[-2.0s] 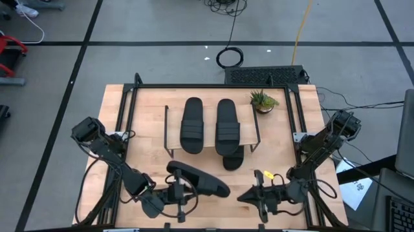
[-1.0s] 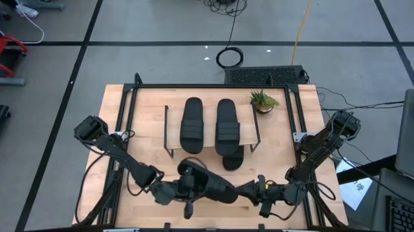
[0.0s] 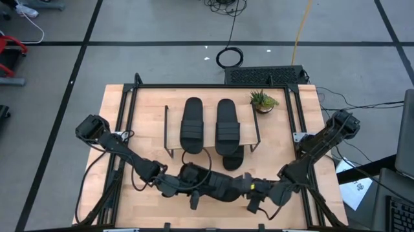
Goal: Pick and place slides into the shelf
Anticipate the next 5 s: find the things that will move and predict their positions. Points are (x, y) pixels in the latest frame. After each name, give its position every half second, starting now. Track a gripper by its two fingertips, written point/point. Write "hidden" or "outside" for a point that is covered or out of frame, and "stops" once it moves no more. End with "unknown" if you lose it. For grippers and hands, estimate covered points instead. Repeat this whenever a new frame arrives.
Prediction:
black slide sandal: (212, 183) (210, 182) (209, 183) (206, 184) (204, 186) (203, 188) (202, 187) (205, 191) (214, 197) (219, 198) (218, 197)
robot's left gripper: (216, 187)/(216, 187) (215, 189)/(215, 189) (215, 188)/(215, 188) (215, 189)/(215, 189) (214, 192)/(214, 192) (212, 195)/(212, 195) (211, 196)/(211, 197) (205, 199)/(203, 209) (200, 206)/(197, 219) (191, 210)/(188, 217) (171, 157)/(171, 157)
robot's right gripper: (225, 186)/(224, 183) (224, 187)/(222, 185) (227, 189)/(225, 188) (223, 189)/(221, 187) (215, 185)/(214, 184) (211, 184)/(211, 182) (212, 184)/(212, 184) (218, 189)/(218, 189) (229, 198)/(229, 198) (234, 204)/(234, 204) (233, 202)/(233, 201)

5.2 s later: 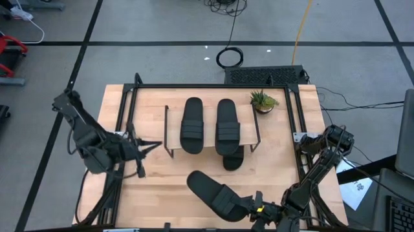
black slide sandal: (217, 197) (219, 196) (212, 183) (208, 177) (203, 173) (202, 167) (202, 157) (202, 151) stops
robot's right gripper: (232, 200)/(232, 200) (232, 200)/(232, 200) (223, 184)/(223, 184) (217, 180)/(217, 180) (212, 179)/(212, 179) (210, 175)/(210, 175) (209, 165)/(209, 165) (209, 157)/(209, 157) (208, 153)/(208, 153) (205, 158)/(206, 157) (204, 167)/(205, 160)

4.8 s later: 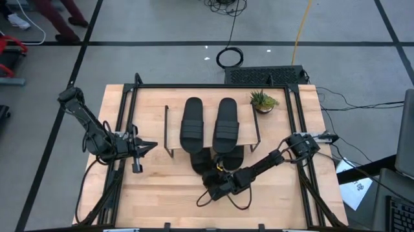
robot's left gripper: (157, 144)/(157, 145) (157, 144)/(157, 145) (160, 167)/(160, 168) (173, 187)/(173, 187) (193, 189)/(193, 189) (202, 185)/(202, 185) (200, 179)/(200, 179) (200, 175)/(200, 175) (200, 172)/(200, 172) (200, 187)/(200, 187) (211, 195)/(211, 195)
robot's right gripper: (203, 165)/(205, 160) (207, 169)/(208, 164) (218, 192)/(218, 192) (248, 167)/(248, 167) (258, 165)/(258, 165) stops

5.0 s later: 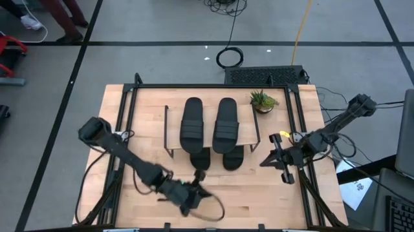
robot's left gripper: (211, 195)/(211, 195) (196, 146)/(196, 146) (164, 133)/(164, 133) (156, 131)/(156, 131) (156, 132)/(156, 132) (154, 136)/(154, 136) (158, 146)/(158, 146) (164, 141)/(164, 141) (165, 141)/(165, 141) (164, 143)/(164, 143) (164, 144)/(164, 144)
robot's right gripper: (261, 166)/(261, 166) (264, 141)/(264, 141) (267, 140)/(267, 140) (275, 129)/(275, 129) (274, 132)/(274, 132) (270, 137)/(270, 137) (266, 143)/(266, 143) (264, 139)/(264, 139) (260, 140)/(260, 140) stops

